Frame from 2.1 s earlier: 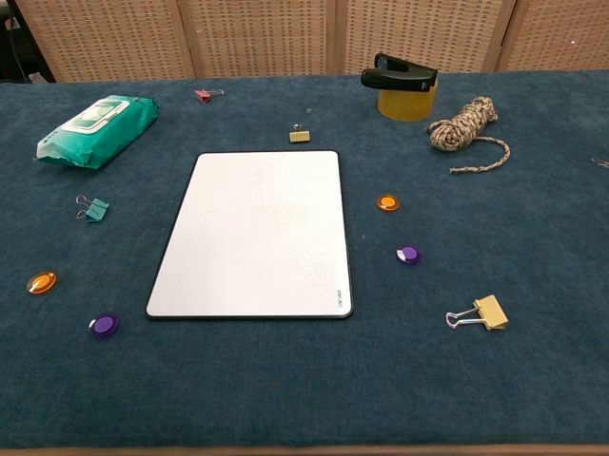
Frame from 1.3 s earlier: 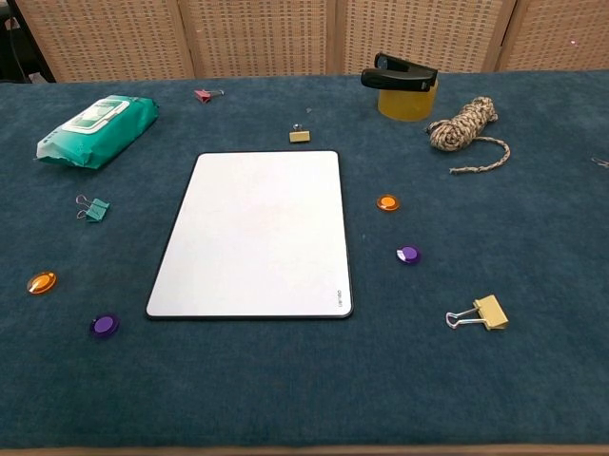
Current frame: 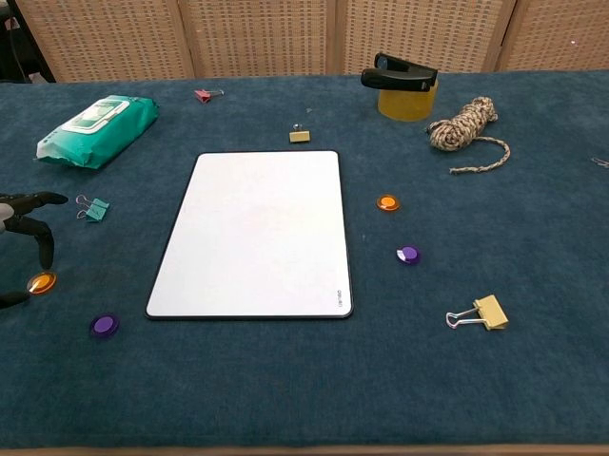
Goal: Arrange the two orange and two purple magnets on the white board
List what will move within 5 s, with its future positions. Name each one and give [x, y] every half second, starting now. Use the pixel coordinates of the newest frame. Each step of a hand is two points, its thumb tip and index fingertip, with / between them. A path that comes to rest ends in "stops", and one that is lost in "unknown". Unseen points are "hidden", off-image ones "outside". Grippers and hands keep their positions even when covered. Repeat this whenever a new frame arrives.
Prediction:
orange round magnet: [42, 282] [42, 282] [45, 283] [48, 271] [99, 221] [169, 187] [202, 195] [211, 201] stops
left robot hand: [29, 295]/[47, 268] [34, 295]/[52, 272] [39, 294]/[55, 273] [42, 285]/[57, 260] [95, 234]/[108, 209] [165, 199]/[177, 177] [195, 205]/[210, 176] [162, 237]/[187, 198] [83, 297]/[116, 257] [81, 329]/[112, 292] [88, 340]/[118, 304]

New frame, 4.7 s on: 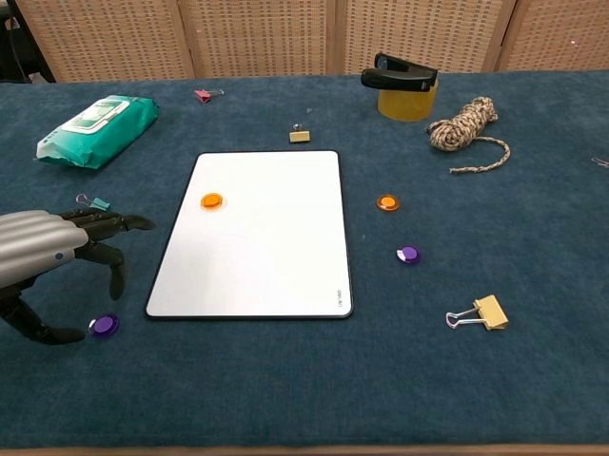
purple round magnet: [104, 326] [104, 326] [103, 328] [102, 324] [115, 297] [160, 263] [198, 245] [204, 247] stops
left robot hand: [84, 335]/[115, 298] [90, 343]/[120, 307] [94, 344]/[119, 314] [96, 340]/[116, 312] [111, 314]/[128, 286] [157, 279]/[171, 253] [187, 257]/[212, 211] [118, 234]/[166, 138] [28, 206]/[81, 83] outside outside
right robot hand: outside outside outside outside outside outside outside outside outside [512, 208]/[473, 144] [453, 207]/[423, 156]

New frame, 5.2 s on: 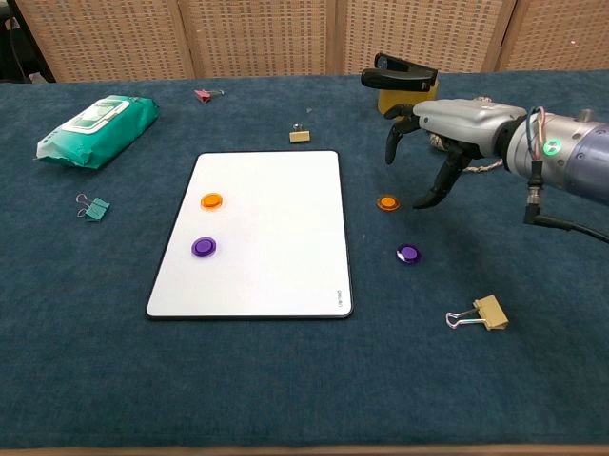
orange round magnet: [387, 202] [387, 202] [387, 202] [387, 202] [387, 202] [387, 203] [369, 200] [329, 191] [305, 191] [300, 199] [300, 200]
right robot hand: [414, 206]/[389, 163] [401, 208]/[388, 180] [398, 208]/[387, 184] [402, 211]/[391, 188] [400, 214]/[388, 193] [392, 213]/[385, 194] [374, 210]/[369, 191] [334, 202]/[330, 183] [309, 201]/[308, 183] [304, 203]/[297, 183] [318, 196]/[301, 165]

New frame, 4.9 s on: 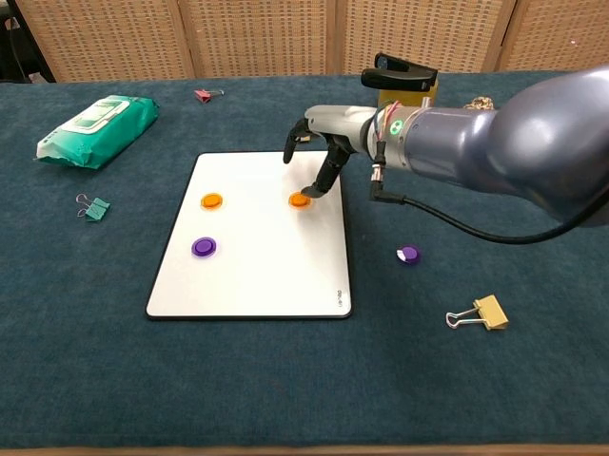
purple round magnet: [408, 255] [408, 255] [408, 255] [408, 255] [408, 255] [408, 255] [408, 257] [403, 254] [357, 234] [303, 238] [294, 242]
right robot hand: [302, 192]/[286, 162] [384, 214]/[359, 173] [422, 253]/[397, 214] [422, 264]/[401, 231] [425, 269]/[407, 240] [421, 270]/[406, 245] [417, 271]/[405, 248] [411, 266]/[400, 244] [363, 246]/[353, 224] [309, 251]/[301, 228] [299, 253]/[293, 231]

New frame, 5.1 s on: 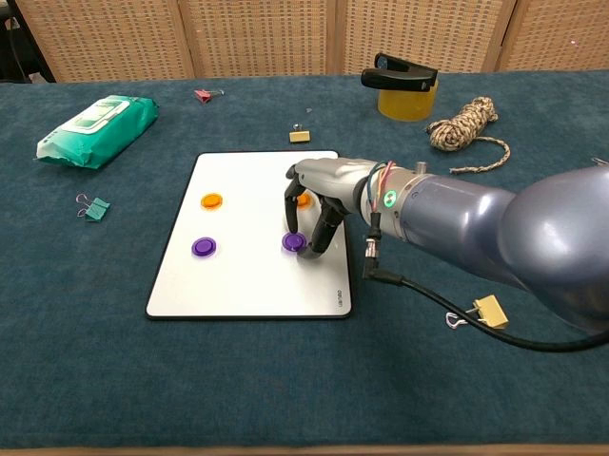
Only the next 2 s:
right robot hand: [299, 253]/[293, 232] [299, 253]/[293, 233] [296, 243]/[283, 226] [339, 223]/[311, 172] [406, 201]/[359, 103]

